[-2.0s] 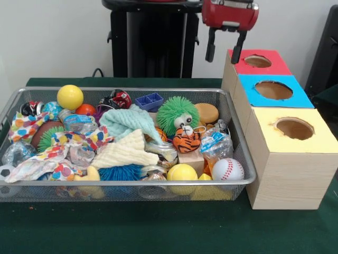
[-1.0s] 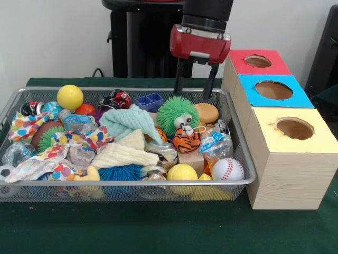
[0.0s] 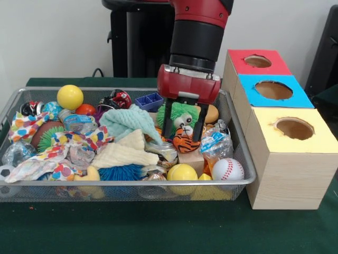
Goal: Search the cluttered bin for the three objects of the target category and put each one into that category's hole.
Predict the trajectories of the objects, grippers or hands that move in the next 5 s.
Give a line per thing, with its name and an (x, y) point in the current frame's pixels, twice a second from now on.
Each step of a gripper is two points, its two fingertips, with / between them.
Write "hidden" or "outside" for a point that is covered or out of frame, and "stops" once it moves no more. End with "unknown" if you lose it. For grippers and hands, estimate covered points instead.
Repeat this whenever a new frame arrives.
gripper: (188, 140)/(166, 137) (185, 149)/(163, 146) (190, 153)/(168, 152) (202, 153)/(181, 153) (210, 145)/(189, 146) (209, 141)/(190, 141) (193, 139)/(175, 138) (181, 144)/(163, 143) (176, 151)/(157, 150) (175, 155)/(155, 154) (176, 154)/(156, 154)

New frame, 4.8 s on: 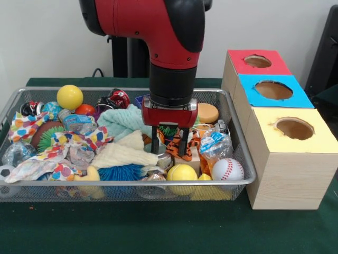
small orange tiger plush: (181, 144) (182, 143) (186, 139) (191, 134) (196, 132) (199, 131) (203, 116) (216, 83) (220, 63) (225, 49) (248, 36)
gripper: (175, 155)/(155, 154) (177, 153)/(157, 152) (179, 150)/(160, 149) (184, 144)/(165, 143) (185, 139)/(185, 139) (184, 138)/(184, 138) (188, 127)/(188, 127) (205, 90)/(205, 90) (208, 73)/(208, 73) (214, 58)/(214, 58) (236, 47)/(236, 47)

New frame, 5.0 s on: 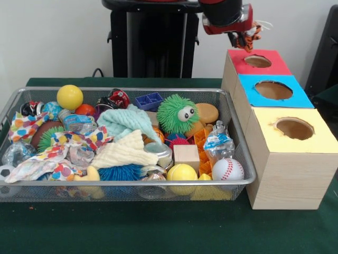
small orange tiger plush: (248, 36) (255, 34) (257, 36) (259, 38) (261, 41) (262, 44) (262, 44) (262, 44) (262, 43) (261, 42) (258, 40)
gripper: (236, 47)/(236, 47) (248, 41)/(248, 41) (247, 46)/(247, 46) (246, 47)/(246, 47) (251, 52)/(251, 52) (252, 56)/(252, 56) (252, 56)/(252, 56) (252, 56)/(252, 56) (252, 55)/(252, 55) (250, 53)/(250, 53) (248, 50)/(248, 50)

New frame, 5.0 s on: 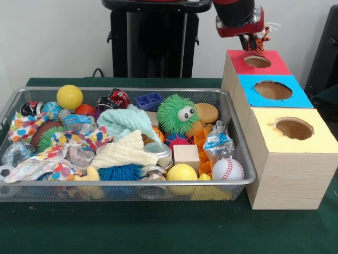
small orange tiger plush: (258, 40) (258, 40) (255, 40) (254, 40) (254, 40) (257, 41) (262, 43) (263, 45) (263, 52) (259, 56) (259, 57)
gripper: (248, 50)/(248, 50) (247, 50)/(247, 50) (244, 51)/(244, 51) (243, 52)/(243, 52) (243, 52)/(243, 52) (247, 52)/(247, 52) (251, 54)/(251, 54) (252, 57)/(252, 57) (253, 63)/(253, 63) (261, 65)/(248, 67) (266, 65)/(249, 68)

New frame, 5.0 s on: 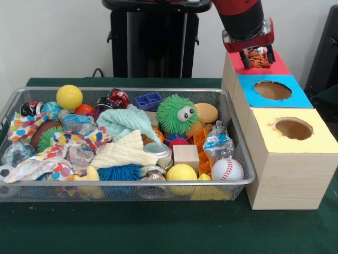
gripper: (266, 65)/(249, 68) (265, 66)/(248, 70) (259, 68)/(241, 71) (256, 61)/(238, 65) (252, 64)/(232, 68) (239, 77)/(218, 79) (222, 88)/(201, 89) (203, 96)/(181, 95) (188, 107)/(165, 106) (181, 112)/(159, 112) (191, 113)/(170, 114)

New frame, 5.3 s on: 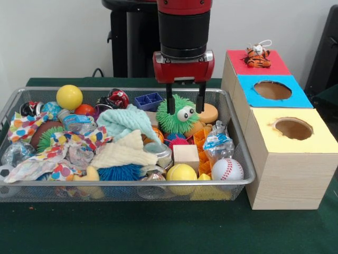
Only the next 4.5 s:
gripper: (192, 113)/(172, 114) (184, 110)/(162, 111) (172, 113)/(148, 113) (162, 115)/(135, 114) (141, 131)/(112, 129) (99, 150)/(71, 148) (81, 157)/(54, 155) (86, 157)/(60, 156) (103, 156)/(78, 156) (116, 163)/(91, 164)

